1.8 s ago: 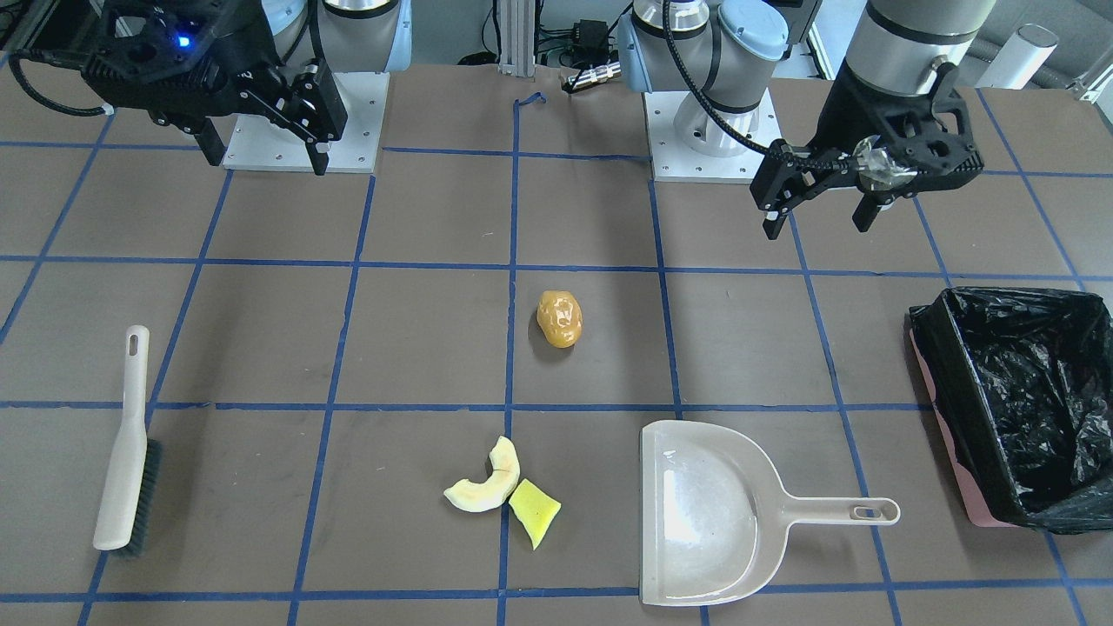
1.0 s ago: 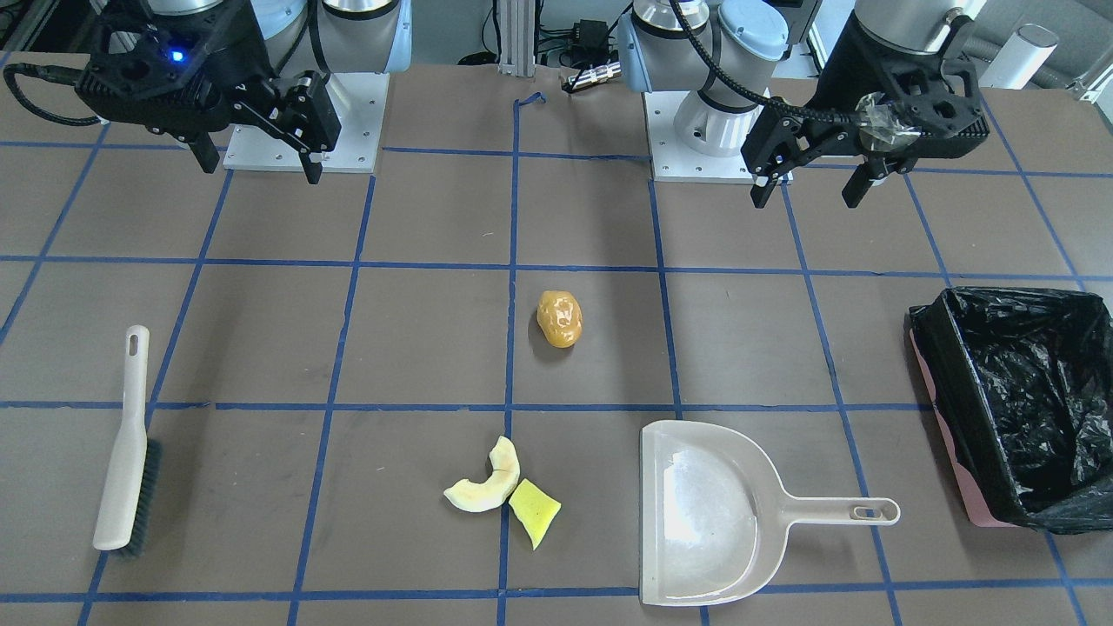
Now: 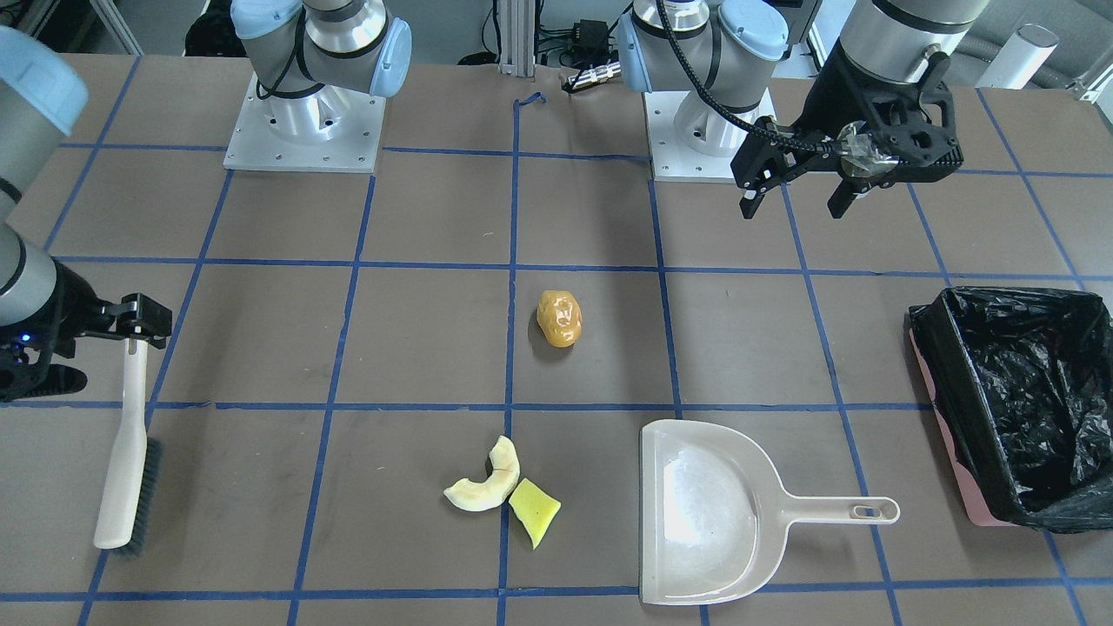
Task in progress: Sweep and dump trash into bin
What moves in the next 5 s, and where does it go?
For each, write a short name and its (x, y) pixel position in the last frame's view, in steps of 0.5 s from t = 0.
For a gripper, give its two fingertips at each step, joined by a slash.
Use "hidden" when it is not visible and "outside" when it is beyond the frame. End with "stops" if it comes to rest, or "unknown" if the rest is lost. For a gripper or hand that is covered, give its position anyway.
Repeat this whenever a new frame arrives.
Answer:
white hand brush: (127, 454) (127, 454) (127, 454) (127, 454) (128, 454) (135, 454) (176, 446) (253, 430) (330, 414) (397, 424) (435, 442)
robot's left gripper: (828, 216)/(748, 217) (839, 245)/(762, 254) (828, 277)/(771, 312) (812, 322)/(779, 376) (834, 367)/(817, 431) (833, 420)/(823, 487) (827, 459)/(821, 526) (837, 474)/(835, 541) (846, 496)/(845, 563) (836, 521)/(836, 550) (828, 518)/(827, 542)
robot's right gripper: (165, 341)/(80, 350) (162, 371)/(86, 390) (178, 359)/(107, 380) (170, 362)/(102, 377) (170, 361)/(112, 372) (155, 365)/(135, 369) (154, 359)/(133, 362) (242, 337)/(221, 336) (377, 317)/(357, 313) (463, 326)/(446, 321) (480, 345)/(463, 340)

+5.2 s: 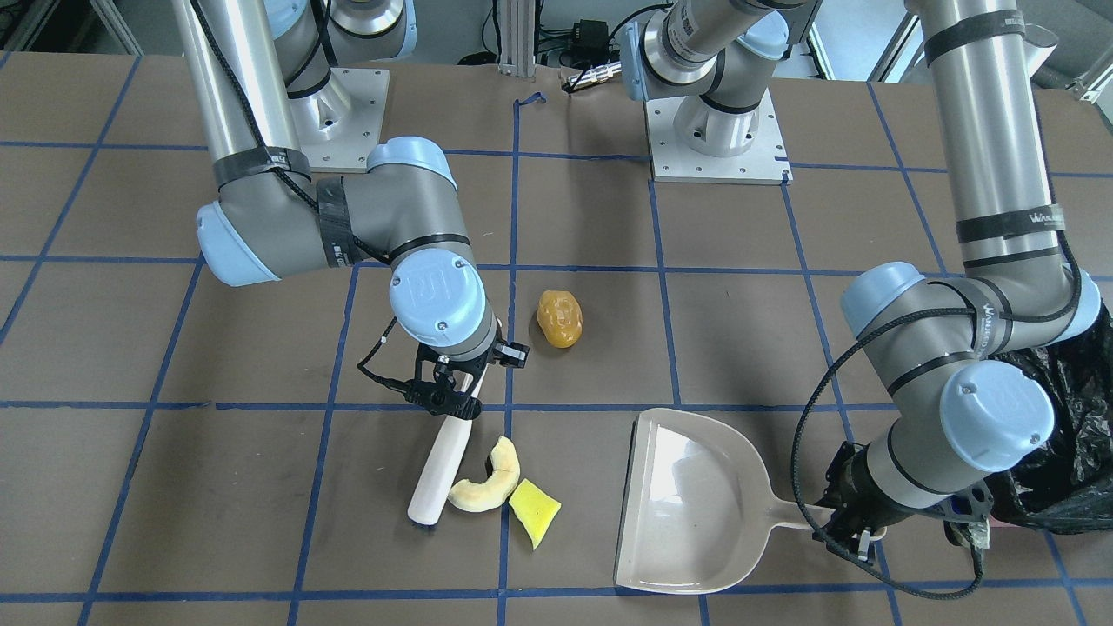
white hand brush: (445, 454) (483, 476) (550, 483) (606, 485) (616, 478) (603, 452) (542, 386) (480, 320) (474, 290) (515, 290) (570, 309)
white dustpan: (706, 503) (711, 509) (709, 510) (707, 511) (706, 512) (702, 501) (694, 462) (685, 423) (680, 390) (676, 362) (672, 346)
orange-brown potato: (558, 318) (558, 318) (558, 318) (558, 318) (558, 318) (558, 318) (558, 318) (558, 318) (559, 318) (561, 318) (600, 346)
pale curved melon slice: (490, 482) (520, 482) (579, 484) (638, 489) (686, 497) (718, 491) (710, 453) (702, 415) (697, 383) (694, 356) (689, 340)
yellow sponge piece: (534, 511) (554, 516) (607, 529) (657, 542) (683, 556) (698, 552) (689, 511) (680, 471) (675, 436) (672, 406) (672, 390)
robot's left gripper: (820, 513)/(820, 538) (824, 515)/(826, 540) (823, 515)/(824, 540) (821, 515)/(823, 540) (819, 515)/(821, 540) (819, 514)/(821, 540) (811, 489)/(813, 514) (796, 433)/(796, 456) (784, 393)/(783, 413) (782, 368)/(781, 387) (772, 348)/(771, 366)
robot's right gripper: (495, 356)/(477, 350) (529, 371)/(511, 367) (575, 377)/(557, 375) (633, 381)/(615, 380) (669, 380)/(650, 380) (618, 349)/(598, 348) (526, 289)/(506, 288) (474, 214)/(456, 212) (500, 190)/(483, 187) (553, 208)/(538, 202) (605, 234)/(590, 229)

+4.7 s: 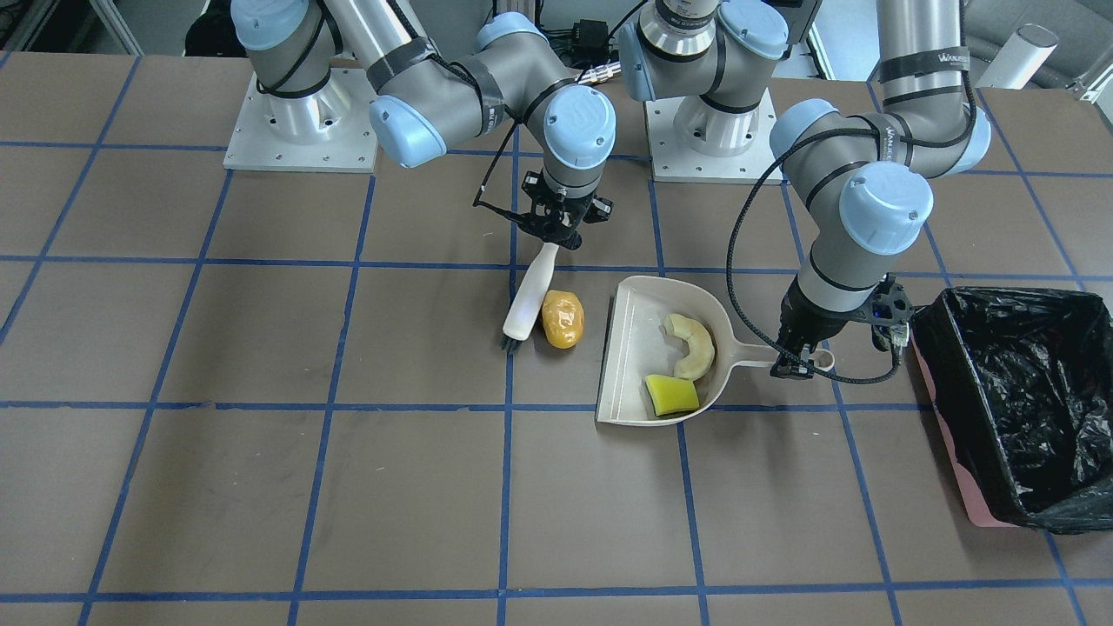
white hand brush: (530, 290) (593, 320) (580, 332) (558, 342) (535, 352) (449, 395) (380, 416) (320, 428) (259, 442) (198, 461) (169, 461)
white dustpan: (675, 351) (670, 343) (673, 343) (676, 344) (679, 344) (713, 344) (789, 330) (878, 311) (964, 296) (1041, 289) (1069, 312)
orange-brown potato: (562, 318) (623, 362) (637, 371) (646, 376) (654, 380) (690, 381) (769, 366) (862, 346) (950, 330) (1025, 322) (1056, 345)
pale curved melon slice: (692, 346) (687, 337) (687, 332) (688, 328) (689, 324) (719, 321) (793, 304) (881, 283) (965, 267) (1041, 263) hidden
yellow sponge piece: (671, 395) (673, 387) (681, 382) (690, 378) (700, 374) (735, 375) (813, 365) (904, 351) (991, 340) (1065, 336) hidden
robot's left gripper: (777, 357)/(776, 376) (770, 346)/(770, 365) (771, 345)/(770, 364) (774, 346)/(773, 365) (780, 347)/(780, 366) (811, 353)/(813, 372) (901, 343)/(904, 364) (996, 336)/(1000, 358) (1087, 329)/(1092, 350) outside outside
robot's right gripper: (571, 216)/(556, 211) (628, 246)/(612, 241) (664, 264)/(648, 260) (628, 255)/(611, 252) (567, 256)/(549, 253) (481, 288)/(461, 285) (404, 308)/(383, 306) (361, 318)/(339, 316) (298, 332)/(275, 331) (239, 350)/(215, 350) (184, 365)/(161, 365)

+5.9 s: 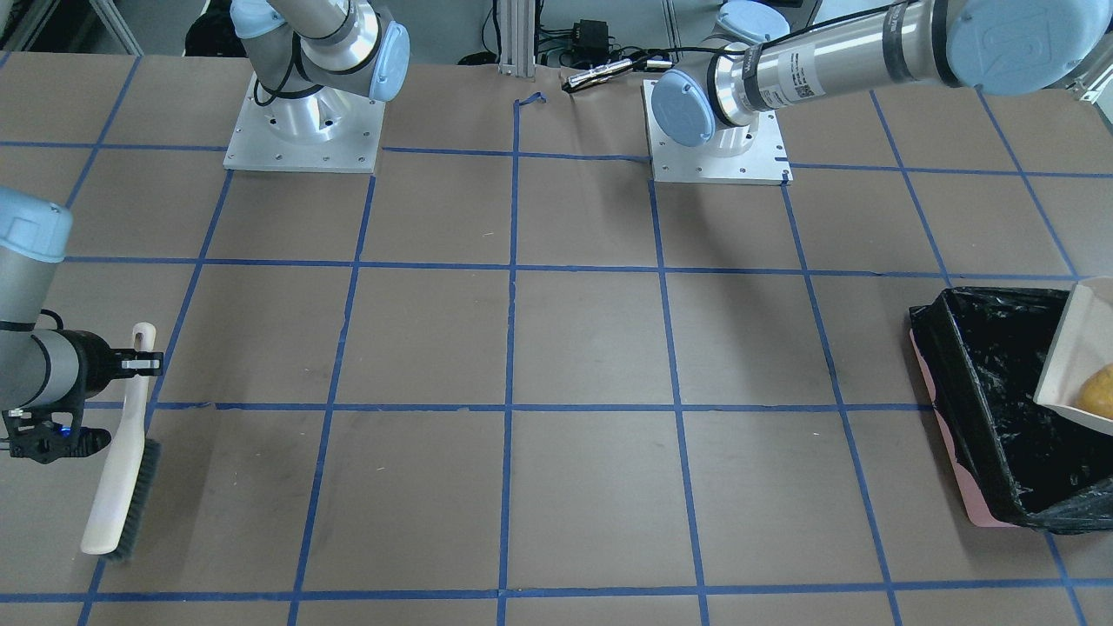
white hand brush: (123, 457) (127, 445) (128, 439) stops
white dustpan: (1111, 360) (1109, 384) (1107, 391) (1106, 387) (1105, 391) (1104, 398) (1100, 392) (1096, 387) (1100, 395) (1104, 402) hidden
orange-brown potato: (1103, 393) (1109, 411) (1111, 412) (1111, 404) (1109, 405) (1104, 410) (1032, 385) (968, 363) stops
pale curved melon slice: hidden hidden hidden hidden hidden hidden hidden (1007, 392) (1005, 404) (1004, 416) (1003, 421)
robot's right gripper: (159, 364)/(138, 364) (160, 354)/(140, 354) (167, 346)/(146, 346) (164, 347)/(143, 347) (160, 348)/(139, 347) (161, 350)/(141, 349) (164, 349)/(138, 348) (169, 352)/(124, 351) (164, 357)/(93, 354) (152, 333)/(67, 328) (217, 286)/(122, 280)

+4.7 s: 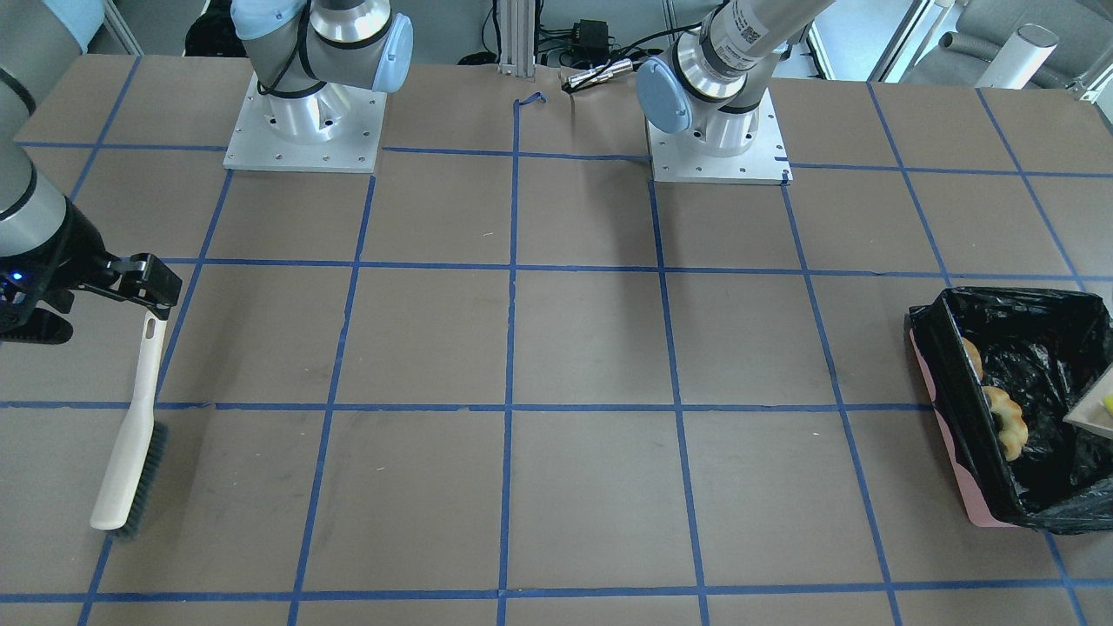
white dustpan: (1106, 405) hidden hidden hidden hidden hidden hidden hidden hidden (1105, 442) (1081, 390)
yellow sponge piece: (1110, 402) hidden hidden hidden hidden hidden hidden (1089, 449) (1047, 480) stops
robot's right gripper: (168, 315)/(77, 308) (247, 270)/(152, 265) (289, 237)/(195, 227) (340, 228)/(249, 219) (345, 214)/(252, 213) (307, 181)/(210, 182) (312, 178)/(216, 182) (313, 169)/(217, 173) stops

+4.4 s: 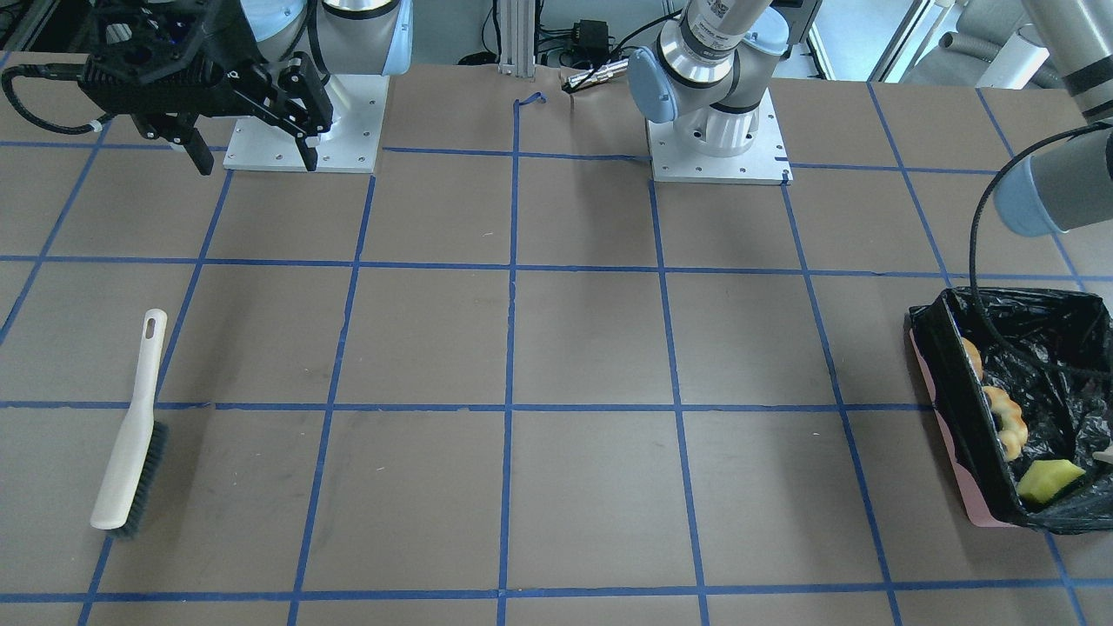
white dustpan: (1110, 450) (1085, 399) (1060, 348) (997, 329) (898, 340) (799, 350) (760, 380) (739, 416) (728, 449) (722, 472) (718, 484)
robot's left gripper: outside outside outside outside (1027, 364)/(1012, 380) (939, 384)/(935, 403) (895, 415)/(896, 437) (865, 437)/(866, 461) (844, 460)/(845, 484) (842, 485)/(844, 510) (829, 501)/(829, 525)

